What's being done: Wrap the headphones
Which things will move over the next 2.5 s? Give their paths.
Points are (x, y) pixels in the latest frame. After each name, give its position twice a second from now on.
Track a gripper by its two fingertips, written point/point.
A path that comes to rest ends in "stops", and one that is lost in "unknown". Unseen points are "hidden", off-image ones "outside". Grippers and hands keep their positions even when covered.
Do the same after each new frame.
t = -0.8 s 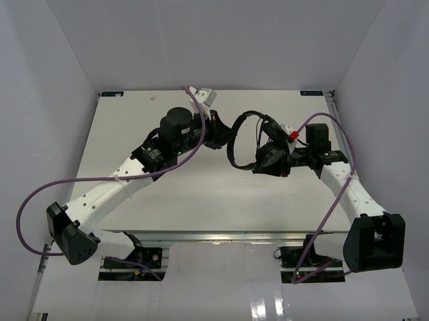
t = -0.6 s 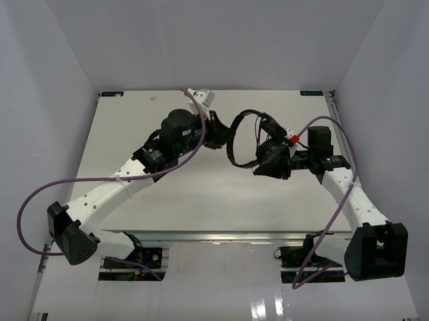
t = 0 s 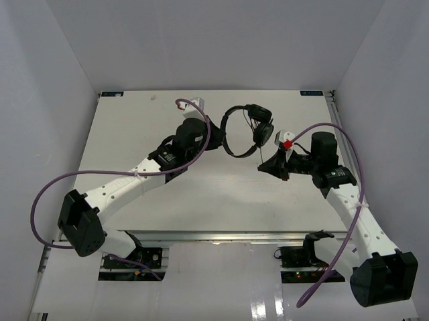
black wired headphones: (247, 130) (247, 142) (242, 162) (242, 169) (244, 174) (244, 174)
robot's left gripper: (224, 132)/(224, 132) (224, 145)/(224, 144) (222, 162)/(223, 162) (222, 170)/(222, 170) (219, 171)/(227, 172) (216, 157)/(236, 161)
robot's right gripper: (258, 167)/(258, 167) (258, 171)/(258, 170) (254, 184)/(255, 183) (253, 191)/(253, 190) (253, 193)/(254, 189) (260, 190)/(265, 175)

